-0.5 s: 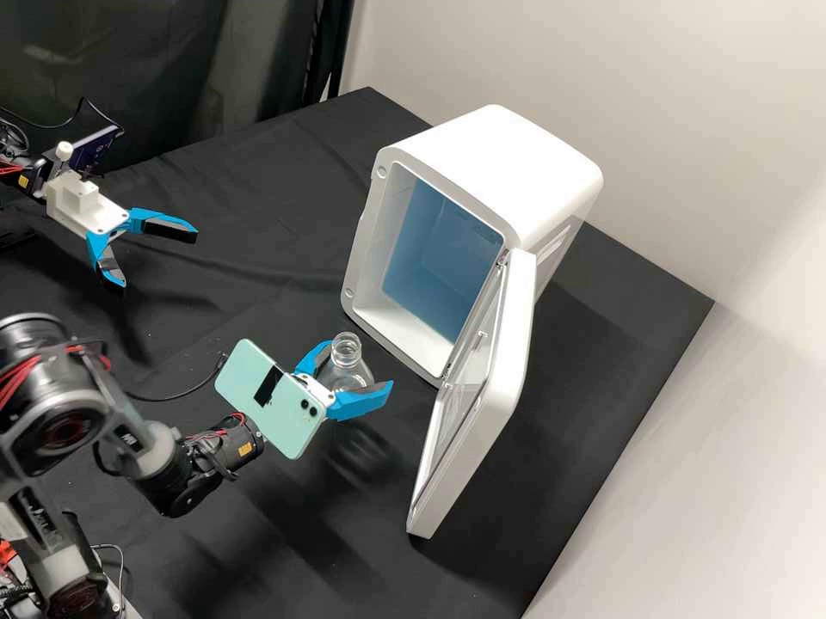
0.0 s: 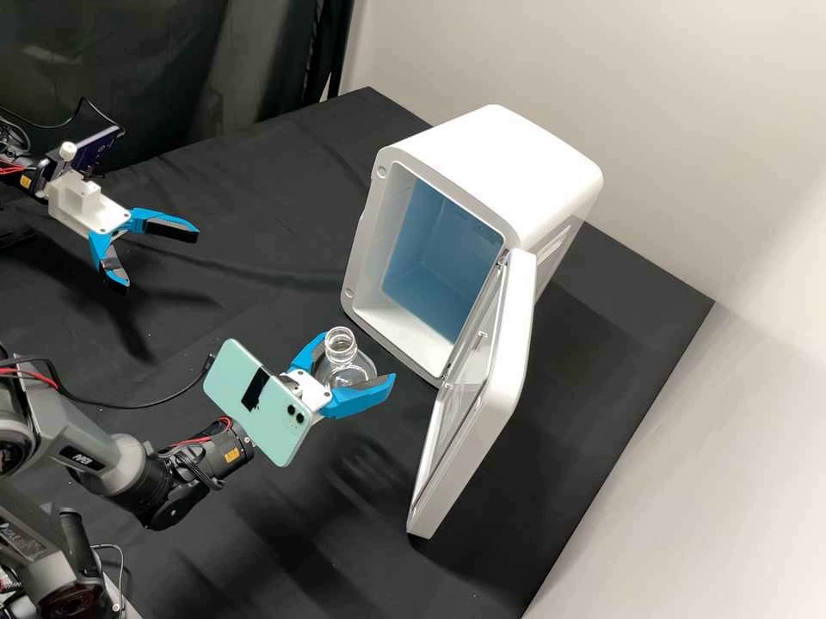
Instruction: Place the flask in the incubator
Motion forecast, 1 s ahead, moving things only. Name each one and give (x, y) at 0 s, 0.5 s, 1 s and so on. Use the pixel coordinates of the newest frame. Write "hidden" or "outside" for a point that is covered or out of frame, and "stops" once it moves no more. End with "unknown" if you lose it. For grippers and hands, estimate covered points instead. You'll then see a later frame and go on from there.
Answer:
robot's right gripper: (356, 386) (356, 388) (373, 353)

